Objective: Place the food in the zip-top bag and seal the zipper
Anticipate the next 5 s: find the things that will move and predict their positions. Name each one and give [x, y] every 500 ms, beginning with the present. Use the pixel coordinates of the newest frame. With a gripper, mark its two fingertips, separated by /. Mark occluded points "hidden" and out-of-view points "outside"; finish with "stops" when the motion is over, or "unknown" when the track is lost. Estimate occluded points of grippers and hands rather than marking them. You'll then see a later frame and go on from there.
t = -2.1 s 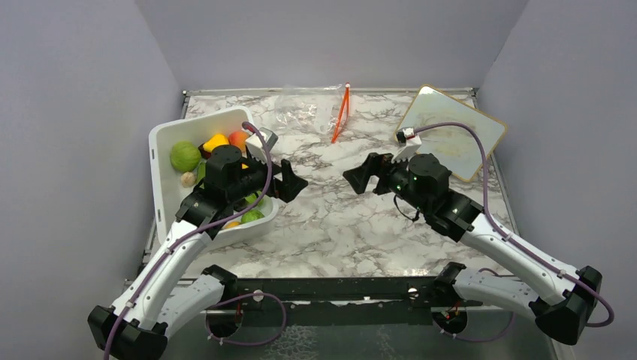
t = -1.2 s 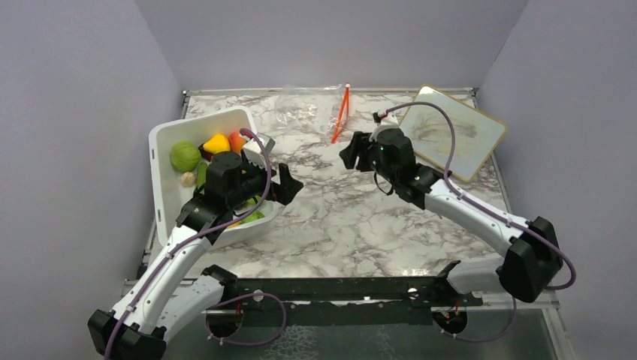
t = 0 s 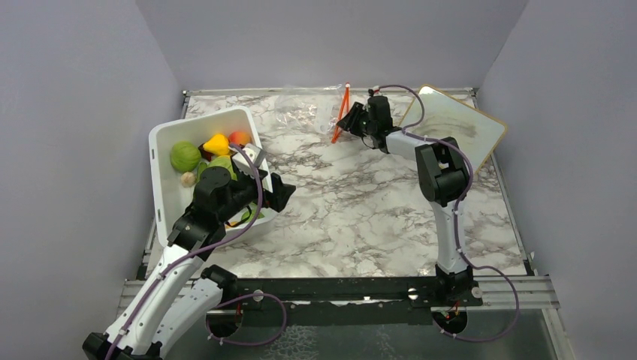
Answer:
clear zip-top bag with red zipper: [312, 112] [310, 112] [320, 119] [336, 130] [351, 141] [341, 158] [327, 172] [326, 177] [326, 179] [330, 180] [336, 181]
robot's left gripper: [269, 172]/[295, 186] [267, 171]/[293, 185] [266, 170]/[293, 184] [264, 171]/[290, 182] [274, 157]/[298, 162] [297, 156]/[317, 159] [317, 160]/[335, 164] [331, 165]/[349, 171] [340, 166]/[352, 170] [344, 170]/[344, 170] [343, 167]/[343, 167]
robot's right gripper: [338, 125]/[344, 127] [331, 126]/[336, 128] [335, 134]/[335, 134] [344, 135]/[344, 135] [360, 142]/[361, 141] [349, 165]/[350, 164] [346, 180]/[347, 180] [343, 185]/[343, 184] [341, 186]/[342, 185] [340, 186]/[343, 184] [353, 168]/[362, 170]

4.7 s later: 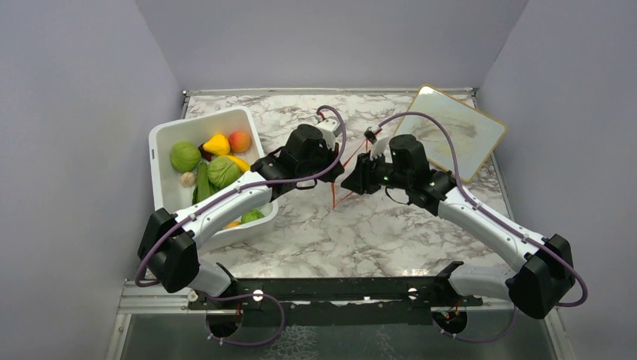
clear zip-top bag with red zipper: [332, 181] [338, 182] [337, 181] [339, 181] [340, 182] [356, 179] [381, 175] [390, 175] [373, 180] [355, 185] [351, 187]
robot's left gripper: [344, 170]/[344, 170] [342, 165]/[342, 165] [340, 168]/[340, 168] [340, 169]/[340, 169] [339, 172]/[339, 172] [336, 166]/[336, 166] [339, 176]/[353, 180] [323, 177]/[342, 185] [316, 179]/[335, 185] [322, 180]/[341, 186] [332, 182]/[337, 183]
robot's right gripper: [342, 183]/[346, 181] [358, 168]/[371, 172] [364, 169]/[375, 174] [360, 173]/[369, 177] [360, 177]/[364, 179] [388, 172]/[389, 172] [405, 153]/[406, 153] [382, 169]/[383, 169] [350, 173]/[351, 173] [344, 178]/[344, 178] [345, 179]/[346, 179]

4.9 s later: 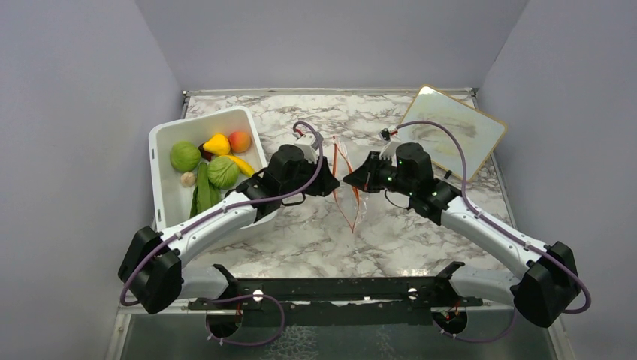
clear zip-top bag with red zipper: [350, 186] [353, 193] [357, 200] [363, 199] [366, 198] stops
robot's left gripper: [330, 181]/[339, 183] [344, 188]/[344, 188] [338, 195]/[338, 195] [327, 190]/[344, 193] [299, 174]/[328, 179] [260, 161]/[290, 159] [222, 166]/[249, 156] [212, 174]/[235, 164] stops
robot's right gripper: [344, 179]/[345, 179] [371, 166]/[372, 166] [373, 190]/[374, 190] [363, 186]/[363, 185] stops

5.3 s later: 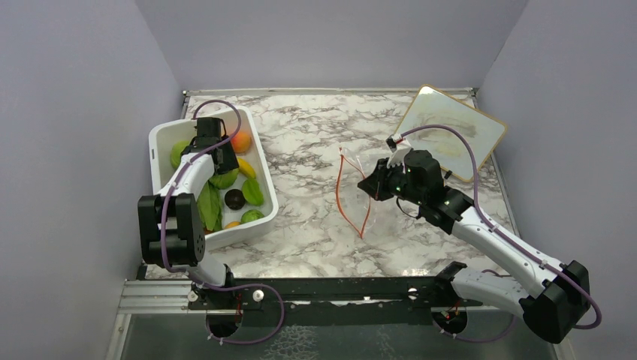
clear zip-top bag with red zipper: [368, 195] [367, 197] [365, 199] [361, 197] [351, 195] [347, 193] [345, 194] [345, 195] [347, 195] [344, 193] [340, 191]
pale green cabbage: [223, 172] [224, 168] [228, 166] [238, 157] [267, 160] [289, 174] [317, 191] [329, 194] stops
robot's left gripper: [213, 172]/[231, 166] [213, 168]/[228, 162] [215, 168]/[230, 162] [224, 157]/[240, 153] [253, 160]/[266, 159] [276, 173]/[285, 174] [304, 189]/[311, 190] [317, 191]/[324, 192] stops
robot's right gripper: [359, 184]/[360, 183] [357, 185]/[358, 185] [355, 188]/[356, 188] [352, 186]/[353, 186] [345, 185]/[346, 185] [342, 183]/[343, 183] stops

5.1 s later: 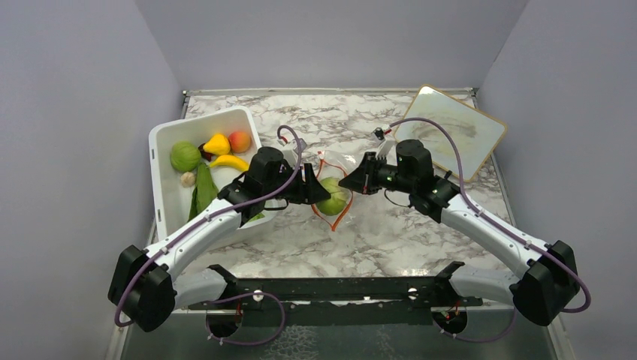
clear zip-top bag with red zipper: [339, 191] [342, 196] [355, 194] [358, 190] stops
pale green cabbage: [331, 197] [346, 206] [365, 203] stops
robot's left gripper: [320, 194]/[330, 195] [317, 191]/[335, 193] [306, 175]/[327, 179] [267, 162]/[290, 162] [229, 151]/[244, 144] [232, 168]/[239, 158] [231, 167]/[238, 157] [232, 169]/[240, 158] [234, 167]/[239, 160] [231, 172]/[237, 164] [221, 165]/[228, 157]
robot's right gripper: [339, 183]/[340, 183] [340, 182]/[341, 182] [347, 176]/[348, 175] [354, 173]/[355, 173] [355, 176]/[355, 176] [354, 179]/[355, 179] stops

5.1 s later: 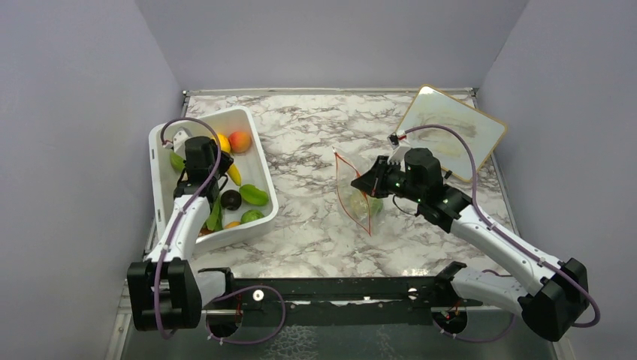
yellow banana: [228, 164] [237, 159] [256, 154] [283, 155] [309, 163] [334, 173] [327, 178] [329, 183] [333, 187] [336, 191] [337, 193]
robot's left gripper: [219, 161]/[226, 154] [230, 154]/[238, 148] [257, 146]/[266, 144] [287, 146]/[295, 147] [327, 159]/[334, 160] [339, 170]/[347, 170] [331, 173]/[339, 173] [331, 178]/[340, 178] [333, 183]/[342, 184] [327, 186]/[344, 188] [317, 179]/[335, 180]
robot's right gripper: [352, 182]/[353, 182] [351, 183]/[352, 183] [349, 183]/[350, 183] [345, 182]/[346, 182] [340, 179]/[341, 180] [340, 178]/[341, 178] [344, 173]/[345, 173] stops

